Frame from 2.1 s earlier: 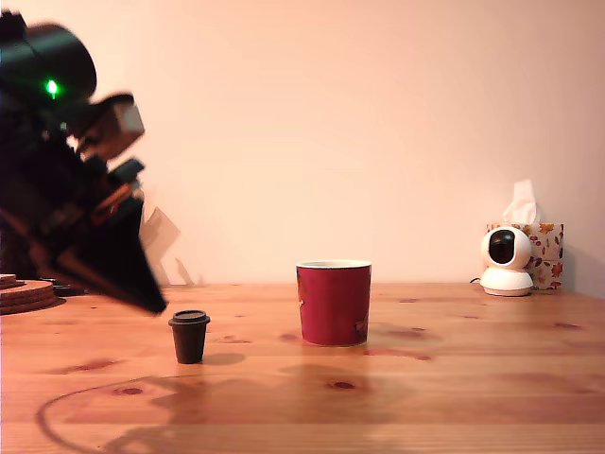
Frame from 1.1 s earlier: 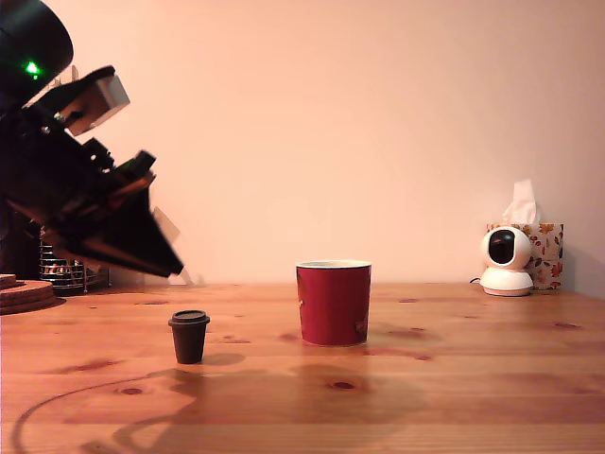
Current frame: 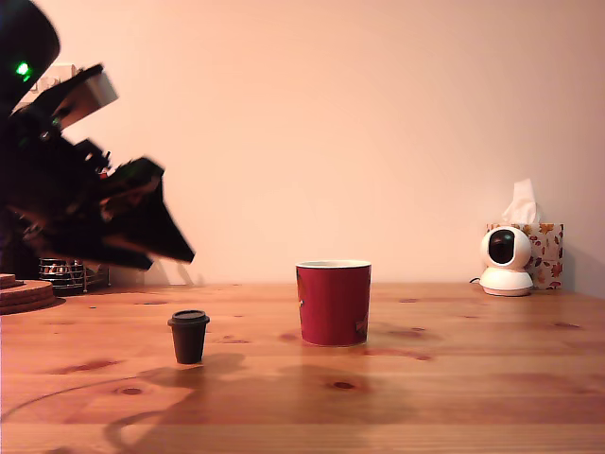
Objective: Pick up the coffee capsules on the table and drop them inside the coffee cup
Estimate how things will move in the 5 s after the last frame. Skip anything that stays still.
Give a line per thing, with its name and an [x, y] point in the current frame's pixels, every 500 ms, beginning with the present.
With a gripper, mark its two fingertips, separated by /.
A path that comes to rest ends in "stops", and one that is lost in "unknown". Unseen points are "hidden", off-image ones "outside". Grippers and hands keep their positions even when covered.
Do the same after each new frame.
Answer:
black coffee capsule: [189, 336] [189, 336] [189, 336] [189, 336] [190, 336] [196, 337] [201, 346] [205, 346] stops
gripper: [149, 265]/[189, 257] [157, 260]/[193, 253] [153, 279]/[190, 276] [148, 288]/[184, 286] [158, 310]/[193, 309] [172, 320]/[205, 319] [182, 321]/[212, 319] [187, 335]/[216, 336] [184, 353]/[214, 356] [190, 355]/[219, 358] [192, 357]/[216, 360]

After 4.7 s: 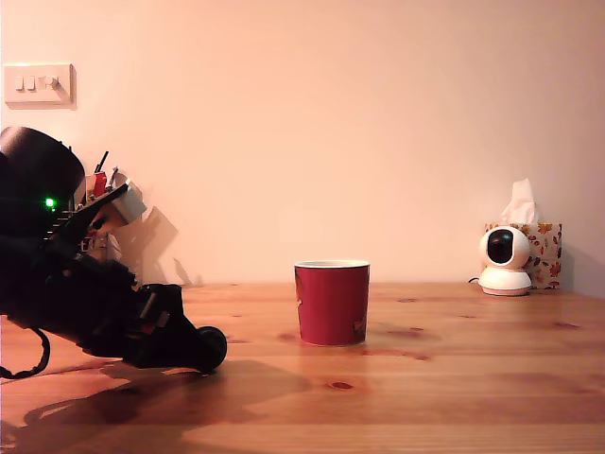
black coffee capsule: [204, 349] [207, 349] [208, 349] [208, 349] [208, 349] [209, 334] [211, 298] [237, 254] [268, 211] [293, 189] [315, 189]
gripper: [190, 355]/[219, 358] [194, 356]/[216, 358] [194, 356]/[216, 358] [194, 356]/[216, 358] [194, 357]/[216, 359] [193, 355]/[214, 356] [198, 308]/[219, 306] [214, 276]/[235, 269] [257, 226]/[278, 217] [275, 207]/[296, 197] [301, 213]/[323, 203]

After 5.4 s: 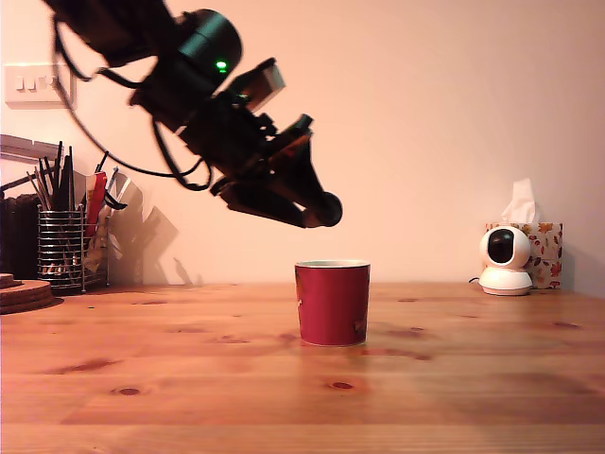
black coffee capsule: [323, 210] [333, 252] [333, 253] [332, 253] [332, 253] [332, 253] hidden hidden hidden hidden hidden
gripper: [312, 224]/[334, 214] [321, 265]/[345, 259] [320, 267]/[344, 260] [317, 266]/[341, 261] [317, 266]/[341, 261] [314, 265]/[345, 258] [314, 265]/[345, 258] [314, 232]/[329, 227] [302, 202]/[302, 202] [245, 151]/[245, 151] [121, 160]/[121, 159]

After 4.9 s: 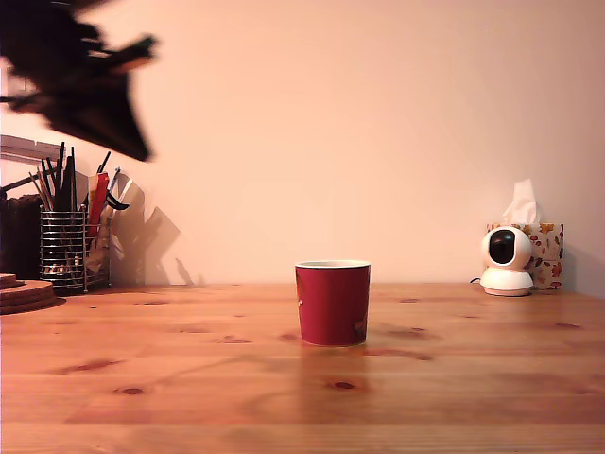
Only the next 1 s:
gripper: [144, 158]/[145, 158] [39, 156]/[39, 156] outside

